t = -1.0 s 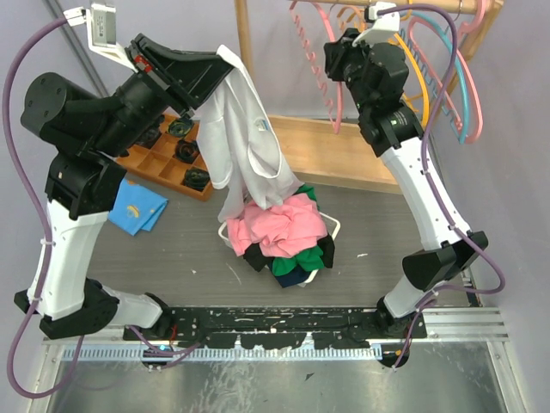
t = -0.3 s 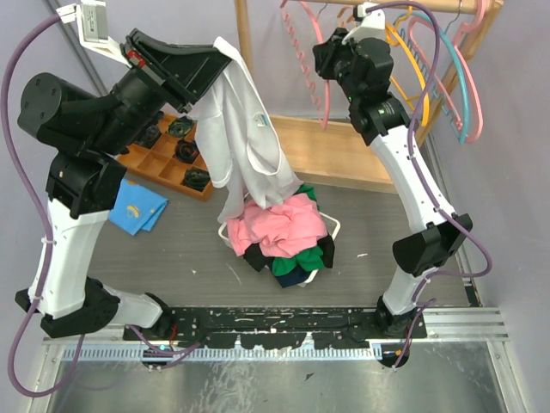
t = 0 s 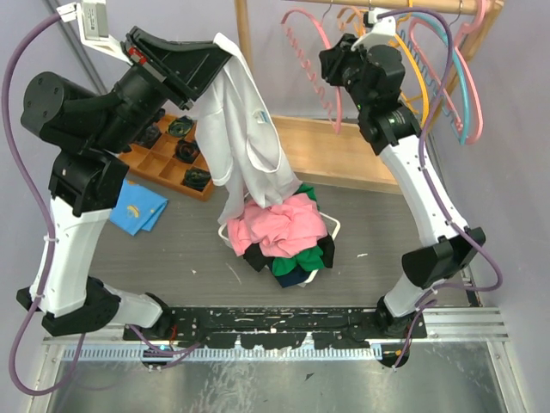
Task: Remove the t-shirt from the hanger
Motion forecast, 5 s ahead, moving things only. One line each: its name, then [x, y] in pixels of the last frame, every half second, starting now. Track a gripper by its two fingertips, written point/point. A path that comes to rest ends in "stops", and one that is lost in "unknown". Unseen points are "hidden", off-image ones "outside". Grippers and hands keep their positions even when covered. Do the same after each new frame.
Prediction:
white t-shirt: [242, 134] [250, 133] [247, 146] [254, 179] [270, 205] [275, 217] [278, 223] stops
pink hanger: [317, 64] [331, 65] [320, 59] [325, 63] [323, 62] [317, 59] stops
orange hanger: [361, 64] [356, 67] stops
yellow hanger: [404, 69] [392, 63] [392, 62] [387, 62] [379, 62] stops
robot's left gripper: [231, 44]/[231, 44] [239, 19]/[239, 19] [242, 49]/[242, 49] [256, 119]/[256, 119] [277, 142]/[277, 142] [284, 193]/[284, 193] [269, 232]/[269, 232] [270, 218]/[285, 224] [237, 188]/[267, 201] [175, 185]/[207, 189] [144, 188]/[181, 185]
robot's right gripper: [321, 54]/[328, 54] [347, 51]/[360, 52] [362, 72]/[375, 72] [361, 86]/[373, 86] [365, 93]/[377, 93] [362, 102]/[375, 101] [369, 122]/[381, 121] [370, 131]/[384, 130] [369, 144]/[386, 144] [369, 160]/[403, 168] [372, 162]/[405, 172]

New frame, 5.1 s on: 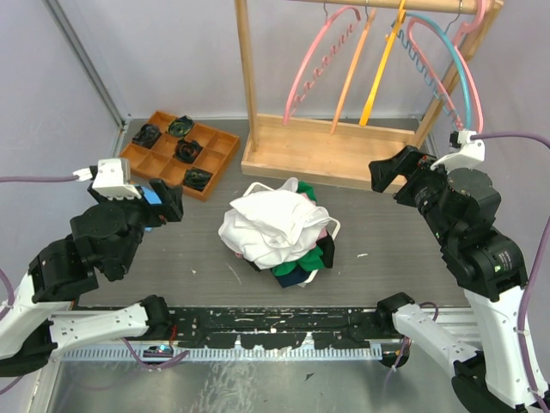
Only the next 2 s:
robot's left gripper: [142, 187]/[180, 184] [155, 174]/[195, 176] [147, 166]/[185, 161] [129, 172]/[161, 158] [125, 185]/[155, 166]

